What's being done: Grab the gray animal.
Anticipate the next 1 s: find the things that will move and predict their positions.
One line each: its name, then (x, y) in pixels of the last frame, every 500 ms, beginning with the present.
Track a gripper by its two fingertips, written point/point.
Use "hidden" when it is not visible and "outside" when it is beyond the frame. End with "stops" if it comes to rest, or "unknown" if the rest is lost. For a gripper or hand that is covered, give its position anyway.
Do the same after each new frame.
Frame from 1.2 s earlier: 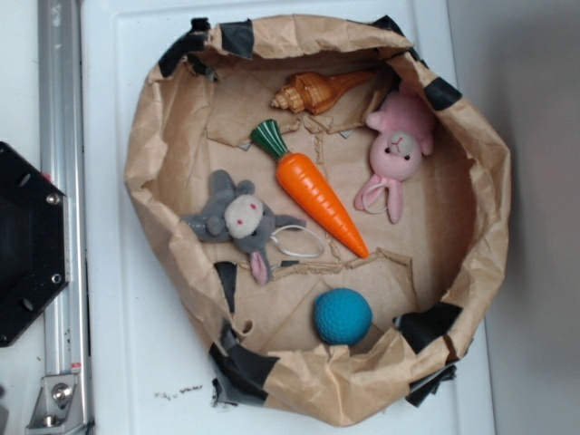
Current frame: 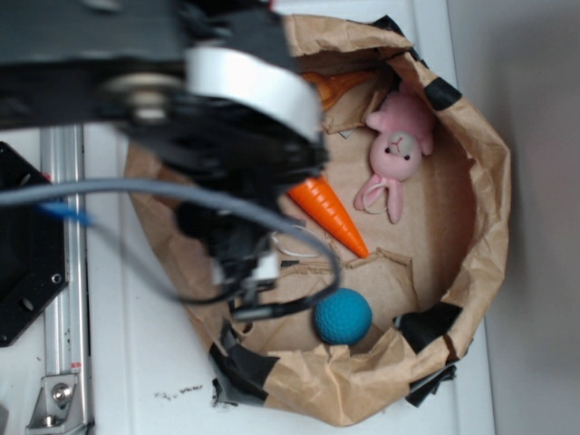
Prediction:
robot's right gripper: (244, 143)/(256, 254) (252, 185)/(258, 268) (202, 216)/(197, 285)

